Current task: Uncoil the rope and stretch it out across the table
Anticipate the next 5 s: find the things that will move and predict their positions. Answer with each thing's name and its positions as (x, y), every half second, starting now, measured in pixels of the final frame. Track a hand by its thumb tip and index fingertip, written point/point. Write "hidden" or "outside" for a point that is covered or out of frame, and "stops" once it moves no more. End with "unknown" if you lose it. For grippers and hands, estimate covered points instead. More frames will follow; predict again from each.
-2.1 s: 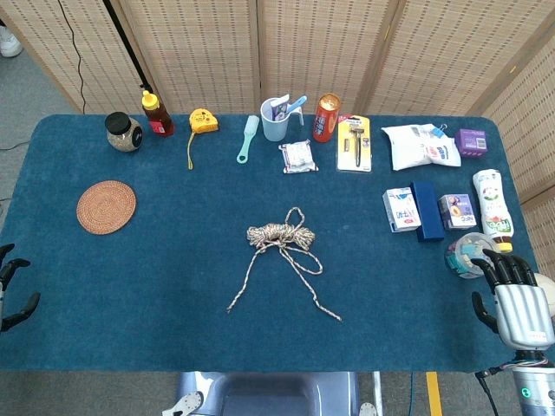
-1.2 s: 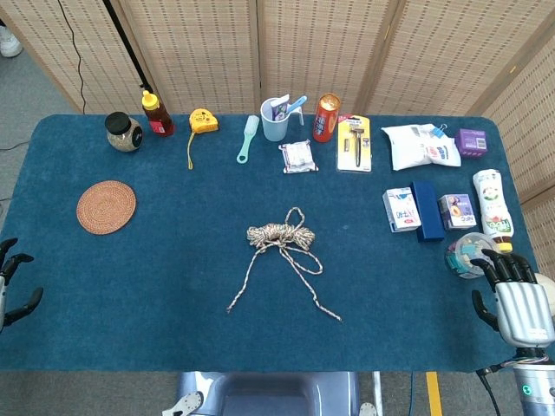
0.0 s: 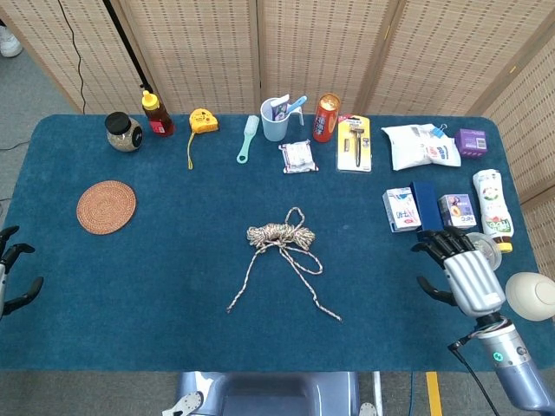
left robot hand: (42, 278)/(35, 250) (39, 273)/(32, 244) (32, 273)/(24, 244) (27, 277)/(20, 249) (28, 281)/(20, 253) (25, 283)/(18, 255) (26, 283)/(19, 256) (31, 283)/(23, 256) (33, 282)/(25, 255) (35, 280)/(27, 253) (35, 270)/(27, 242)
right robot hand: (419, 277)/(412, 250) (369, 292)/(351, 252) (340, 299)/(312, 245) (328, 304)/(299, 254) (320, 309)/(291, 262) (321, 312)/(291, 266) (337, 303)/(305, 258) (360, 284)/(331, 238) (363, 280)/(341, 239) (356, 285)/(342, 257) (343, 283)/(336, 270)

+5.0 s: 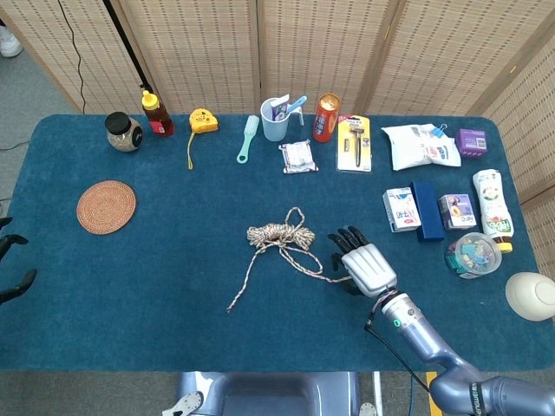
left robot hand: (35, 270)/(27, 242) (44, 264)/(38, 235) (48, 266)/(43, 237) (49, 268)/(44, 240) (49, 269)/(43, 240) (48, 269)/(43, 240) (47, 270)/(42, 241) (47, 270)/(42, 241) (75, 271)/(78, 246) (123, 273)/(135, 256) (168, 277)/(183, 265)
right robot hand: (343, 283)/(336, 270) (350, 277)/(345, 263) (355, 280)/(350, 268) (356, 280)/(352, 270) (356, 280)/(354, 272) (356, 279)/(355, 273) stops

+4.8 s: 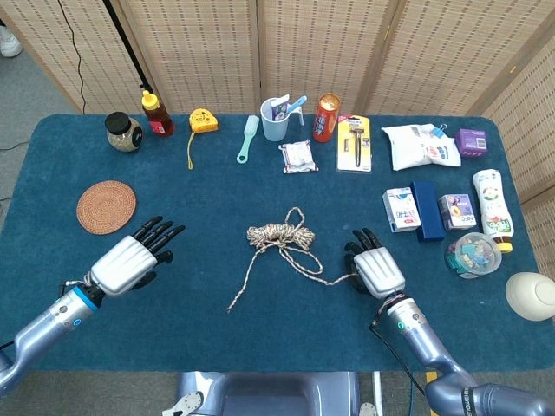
left robot hand: (154, 274)/(169, 261) (189, 281)/(204, 271) (216, 283)/(231, 276) (231, 283)/(245, 276) (238, 282)/(250, 277) (243, 281)/(254, 277) (248, 280)/(257, 277) (250, 280)/(257, 278) (251, 280)/(256, 278) (249, 279)/(253, 278) (246, 278)/(251, 277)
right robot hand: (352, 276)/(350, 272) (354, 276)/(352, 272) (358, 276)/(356, 271) (361, 274)/(359, 269) (362, 273)/(360, 268) stops

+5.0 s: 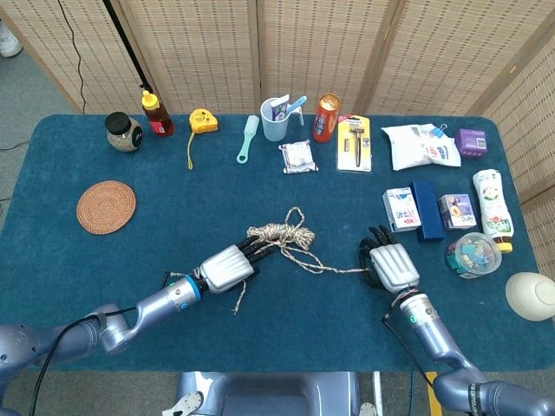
coiled beige rope: (286, 243) (283, 242) (268, 242) (250, 239) (243, 234) (243, 231) (244, 229) (245, 231) stops
left robot hand: (246, 278)/(251, 277) (223, 261)/(228, 258) (194, 242)/(199, 239) (162, 223)/(165, 220) (131, 208)/(134, 204) (105, 197)/(108, 192) (99, 187)/(102, 182) (148, 195)/(151, 191) (183, 215)/(200, 190) (189, 231)/(214, 185) (125, 243)/(137, 190)
right robot hand: (366, 272)/(364, 268) (370, 264)/(369, 259) (379, 253)/(378, 248) (397, 242)/(397, 236) (426, 236)/(426, 230) (451, 234)/(451, 228) (451, 232)/(452, 227) (413, 237)/(413, 231) (377, 246)/(370, 217) (368, 255)/(357, 202) (412, 261)/(412, 203)

